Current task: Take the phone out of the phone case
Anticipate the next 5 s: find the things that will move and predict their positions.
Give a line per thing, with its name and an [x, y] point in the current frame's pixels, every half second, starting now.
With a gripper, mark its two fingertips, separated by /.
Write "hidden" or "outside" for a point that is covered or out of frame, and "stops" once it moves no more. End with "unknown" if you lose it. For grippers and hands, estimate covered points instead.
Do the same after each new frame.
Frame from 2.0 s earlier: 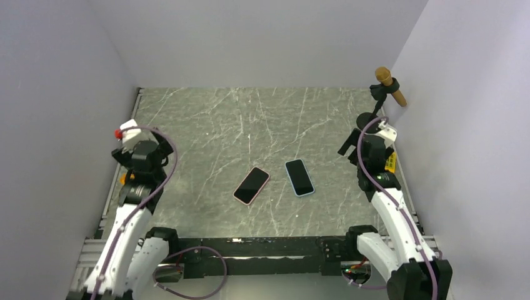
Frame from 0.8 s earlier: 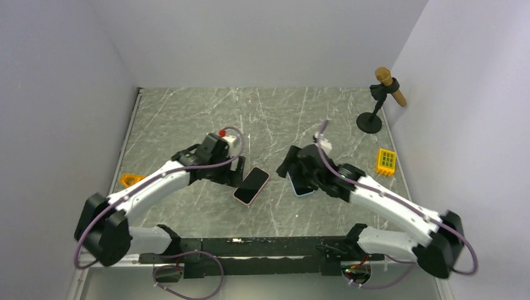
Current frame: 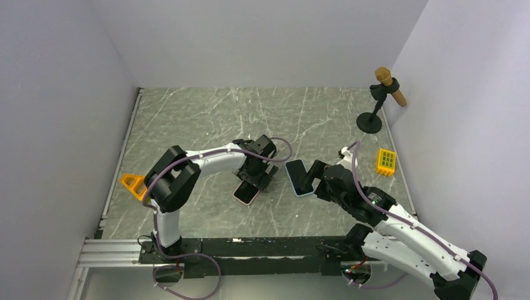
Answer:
black smartphone: [252, 186] [250, 186] [242, 186] [243, 178] [252, 174] [270, 181] [260, 203] [252, 202] [245, 188] [240, 179] [241, 179]
pink phone case: [252, 186] [250, 186] [242, 186] [243, 178] [252, 174] [270, 181] [260, 203] [252, 202] [245, 188] [240, 179] [241, 179]
robot's left gripper: [242, 179]/[261, 191] [243, 181]/[258, 190] [232, 181]/[247, 176] [239, 186]/[243, 171] [236, 189]/[240, 168] [220, 169]/[239, 165] [254, 196]/[261, 205] [255, 210]/[255, 210] [236, 181]/[238, 182] [240, 179]/[241, 179] [241, 176]/[242, 175]
robot's right gripper: [301, 180]/[323, 188] [295, 183]/[317, 189] [266, 197]/[286, 195] [246, 197]/[263, 190] [243, 187]/[245, 186] [279, 184]/[281, 183] [265, 208]/[266, 207] [265, 210]/[265, 209] [259, 191]/[266, 188] [262, 179]/[267, 181] [250, 181]/[252, 184]

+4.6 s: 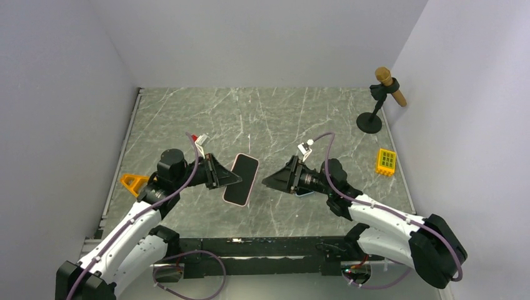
black smartphone: [241, 180] [241, 179] [242, 178] [249, 173] [255, 168] [255, 166] [255, 163] [252, 164] [253, 161] [256, 153] [256, 153]
pink phone case: [241, 180] [241, 179] [242, 178] [249, 173] [255, 168] [255, 166] [255, 163] [252, 164] [253, 161] [256, 153] [256, 153]
robot's right gripper: [263, 180]/[267, 184] [248, 180]/[250, 183] [244, 170]/[245, 172] [255, 158]/[255, 159] [257, 162]/[257, 163] [256, 159]/[256, 160] [257, 155]/[257, 156] [256, 148]/[256, 149] [252, 157]/[251, 158] [258, 146]/[258, 147] [258, 146]/[258, 147]

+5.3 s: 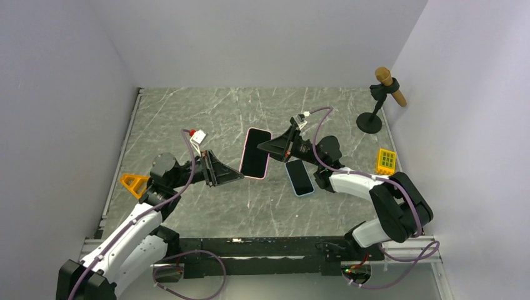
black smartphone: [256, 153] [257, 153] [253, 161] [253, 163] [251, 165] [247, 169] [246, 167] [244, 165] [241, 167] [238, 166] [237, 162]
pink phone case: [256, 153] [257, 153] [253, 161] [253, 163] [251, 165] [247, 169] [246, 167] [244, 165] [241, 167] [238, 166] [237, 162]
robot's left gripper: [243, 175]/[243, 175] [244, 176]/[244, 176] [244, 181]/[244, 181] [230, 169]/[234, 176] [237, 160]/[242, 158] [242, 156]/[242, 156] [241, 152]/[241, 151] [238, 152]/[239, 151] [237, 153]/[237, 152] [236, 152]/[236, 151] [239, 148]/[239, 147]
robot's right gripper: [257, 146]/[257, 147] [257, 146]/[256, 147] [252, 148]/[251, 150] [250, 148]/[250, 149] [247, 159]/[247, 159] [245, 161]/[245, 162] [252, 185]/[252, 183] [253, 190]/[252, 188] [247, 195]/[247, 195] [246, 193]/[246, 192] [243, 190]/[243, 189]

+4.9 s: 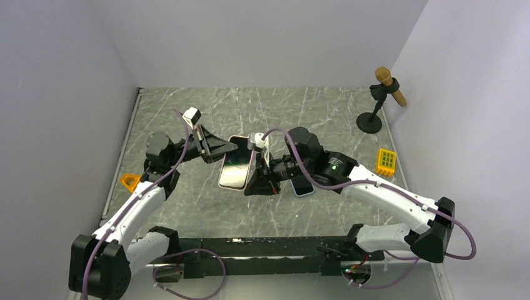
robot's left gripper: [238, 148]/[238, 147] [239, 150]/[239, 148] [235, 146]/[235, 144] [235, 147]/[234, 146] [235, 147]/[234, 146] [235, 148]/[234, 147] [234, 149]/[233, 147] [230, 143]/[229, 142] [229, 140]/[228, 138] [232, 141]/[232, 139] [231, 143]/[231, 142]
robot's right gripper: [244, 192]/[244, 191] [243, 172]/[243, 172] [245, 189]/[248, 180] [241, 187]/[244, 182] [242, 189]/[245, 184] [242, 191]/[244, 186] [237, 191]/[237, 188] [238, 185]/[238, 183] [238, 183]/[238, 180] [257, 182]/[262, 178] [257, 185]/[258, 186]

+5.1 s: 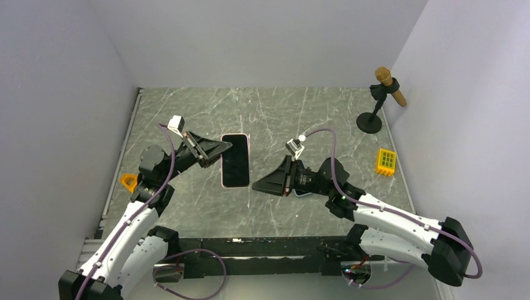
black smartphone: [235, 160] [234, 159] [234, 160] [241, 154] [249, 149] [248, 149] [247, 150] [250, 158] [260, 169] [273, 167] [274, 168]
pink phone case: [235, 160] [234, 159] [234, 160] [241, 154] [249, 149] [248, 149] [247, 150] [238, 153] [219, 146] [210, 119] [200, 104]
robot's left gripper: [231, 144]/[231, 143] [230, 144]/[230, 143] [229, 145]/[228, 144] [229, 160]/[231, 151] [224, 169]/[230, 169] [235, 175]/[239, 177] [242, 172]/[245, 172] [236, 173]/[237, 173] [219, 173]/[221, 172] [206, 129]/[208, 128] [180, 140]/[200, 131]
robot's right gripper: [252, 185]/[253, 186] [243, 185]/[243, 186] [235, 178]/[236, 179] [235, 167]/[235, 167] [249, 162]/[249, 162] [247, 161]/[247, 162] [245, 162]/[245, 163] [247, 171]/[247, 172] [258, 183]/[258, 184] [270, 178]/[271, 178] [272, 179]/[273, 180]

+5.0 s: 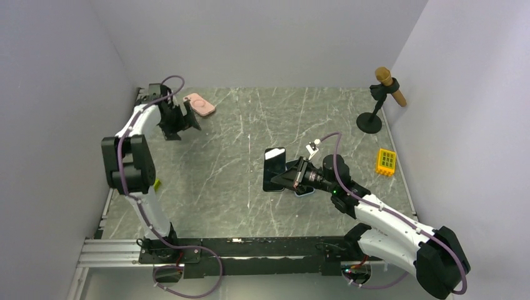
black smartphone: [274, 169] [274, 159] [280, 127] [285, 117] stops
phone in light blue case: [300, 177] [300, 177] [300, 177] [300, 177] [300, 177] [300, 177] [296, 178] [291, 182] [281, 172] [271, 171] [264, 171]
robot's left gripper: [181, 139]/[200, 129] [195, 167]/[215, 160] [221, 183]/[240, 181] [223, 191]/[242, 189] [221, 189]/[239, 188] [227, 195]/[243, 194] [228, 193]/[245, 192] [234, 193]/[249, 192] [248, 195]/[262, 195] [261, 188]/[270, 188] [261, 186]/[262, 186]
robot's right gripper: [272, 179]/[273, 180] [273, 169]/[273, 170] [278, 133]/[279, 133] [282, 122]/[289, 126] [294, 141]/[314, 144] [293, 173]/[314, 172] [284, 181]/[305, 176] [284, 181]/[299, 179] [274, 168]/[288, 173] [263, 167]/[276, 174] [269, 161]/[283, 164]

